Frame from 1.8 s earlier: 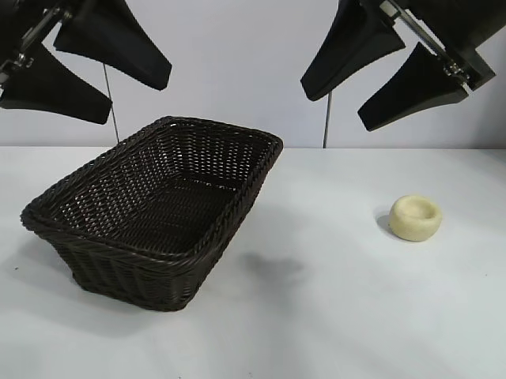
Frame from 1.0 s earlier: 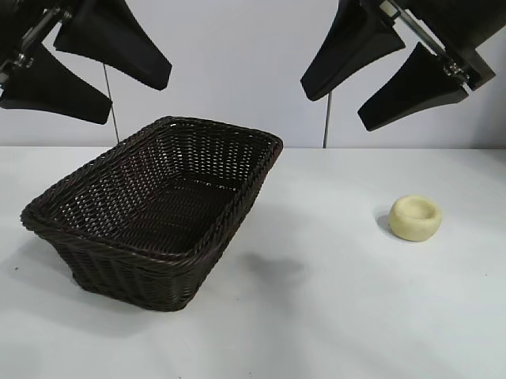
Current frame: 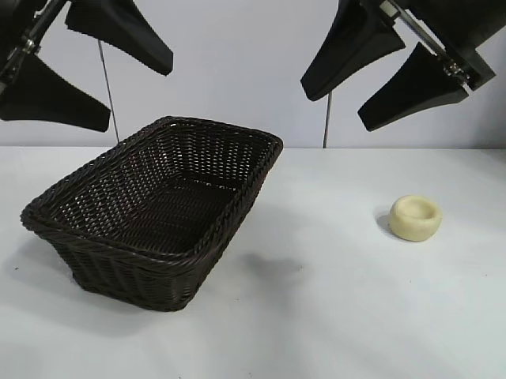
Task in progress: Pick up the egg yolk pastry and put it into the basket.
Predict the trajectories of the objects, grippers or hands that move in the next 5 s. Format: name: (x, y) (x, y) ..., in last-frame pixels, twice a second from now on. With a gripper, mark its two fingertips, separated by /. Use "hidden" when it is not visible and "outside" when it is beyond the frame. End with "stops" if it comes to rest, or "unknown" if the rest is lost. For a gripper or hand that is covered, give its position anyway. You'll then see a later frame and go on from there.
dark wicker basket: (154, 212) (154, 212) (154, 212) (154, 212) (154, 212) (185, 215) (188, 175) (198, 181) (207, 187) (216, 192) (215, 204)
left gripper: (107, 124)/(170, 67) (76, 197)/(146, 128) (59, 258)/(130, 180) (84, 286)/(141, 211) (98, 306)/(140, 251) (103, 270)/(122, 254) (79, 212)/(93, 201) (82, 204)/(99, 196) (86, 197)/(105, 192) (89, 190)/(111, 188) (83, 194)/(123, 191)

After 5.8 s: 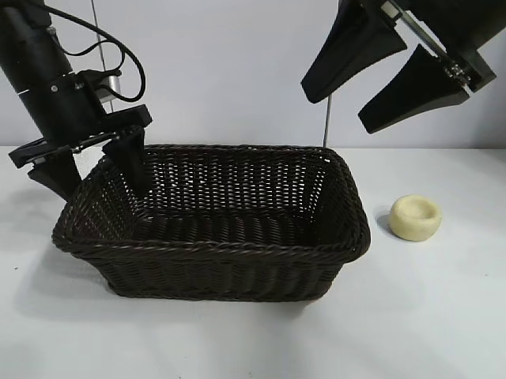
left gripper: (74, 202)/(143, 196) (56, 143)/(121, 126) (50, 115)/(119, 88) (65, 134)/(134, 94) (94, 166)/(161, 126) (110, 175)/(176, 136) (113, 166)/(178, 127) (114, 156)/(180, 117) (115, 150)/(181, 111) stops
right gripper: (308, 96)/(364, 126) (308, 96)/(364, 126) (307, 94)/(364, 125) (307, 92)/(364, 122) (307, 91)/(364, 121) (307, 91)/(364, 121) (346, 97)/(404, 126) (406, 106)/(467, 135) (438, 124)/(498, 152) (425, 155)/(483, 180) (413, 185)/(467, 208)

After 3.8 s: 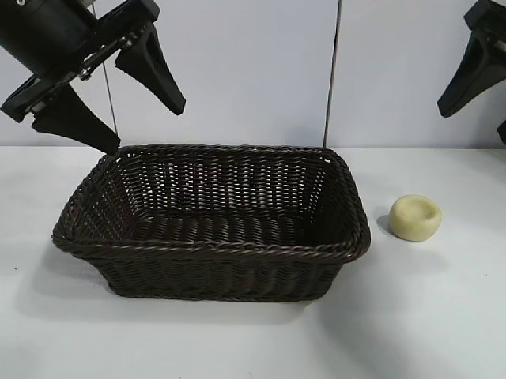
pale yellow egg yolk pastry: (415, 218) (415, 218) (415, 218) (415, 218) (415, 218) (415, 218) (415, 219) (420, 194) (431, 133) (388, 106) (296, 134)
right gripper: (443, 112)/(504, 141) (430, 143)/(489, 168) (418, 173)/(473, 196) (407, 197)/(459, 217) (401, 195)/(450, 209) (396, 199)/(445, 206) (399, 219)/(440, 224) (412, 200)/(436, 198) (425, 140)/(444, 136) (380, 112)/(402, 110) (289, 141)/(312, 137)

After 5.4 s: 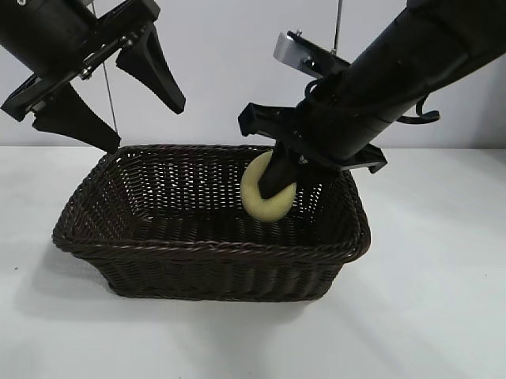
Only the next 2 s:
pale yellow egg yolk pastry: (268, 186) (267, 209) (267, 231) stops
right gripper: (264, 194)/(285, 187) (283, 153)/(317, 160) (301, 112)/(348, 133) (328, 116)/(376, 143) (327, 117)/(376, 144)

